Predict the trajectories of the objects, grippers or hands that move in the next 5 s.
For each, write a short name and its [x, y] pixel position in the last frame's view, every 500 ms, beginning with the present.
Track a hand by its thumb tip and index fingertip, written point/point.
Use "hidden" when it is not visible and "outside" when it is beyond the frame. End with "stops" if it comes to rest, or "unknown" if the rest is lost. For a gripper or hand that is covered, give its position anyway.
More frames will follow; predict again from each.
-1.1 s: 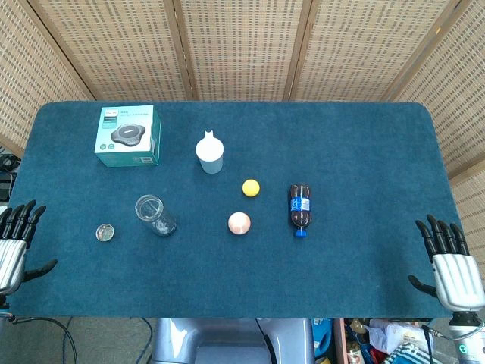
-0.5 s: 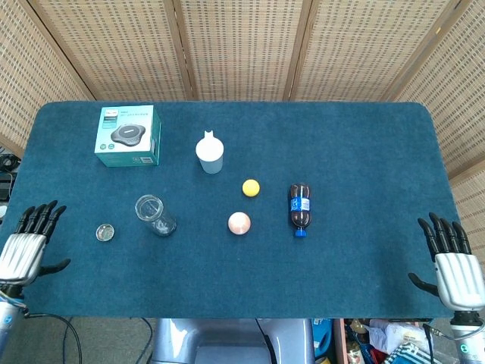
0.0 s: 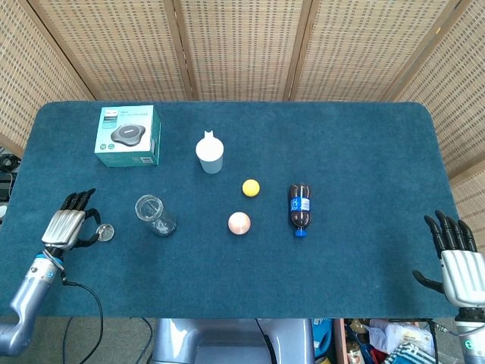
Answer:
small round metal strainer: [105, 233] [105, 233] [105, 233] [105, 231] [87, 211] [119, 201] [139, 203] [144, 206] [148, 207] stops
left robot hand: [99, 234]/[99, 223] [102, 235]/[103, 225] [104, 234]/[104, 227] [103, 233]/[103, 227] [86, 211]/[85, 206] [118, 201]/[118, 197] [137, 203]/[137, 199] [143, 206]/[144, 202] [145, 205]/[154, 173] [132, 205]/[143, 172] [119, 212]/[135, 203]

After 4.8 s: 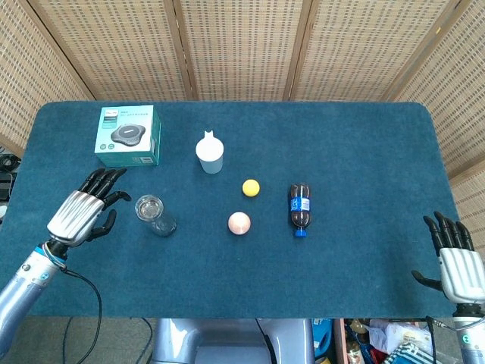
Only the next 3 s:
left robot hand: [114, 210]/[130, 199] [127, 216]/[144, 212] [133, 216]/[149, 212] [137, 217]/[152, 214] [139, 218]/[152, 214] [136, 216]/[151, 212] [127, 211]/[146, 202]

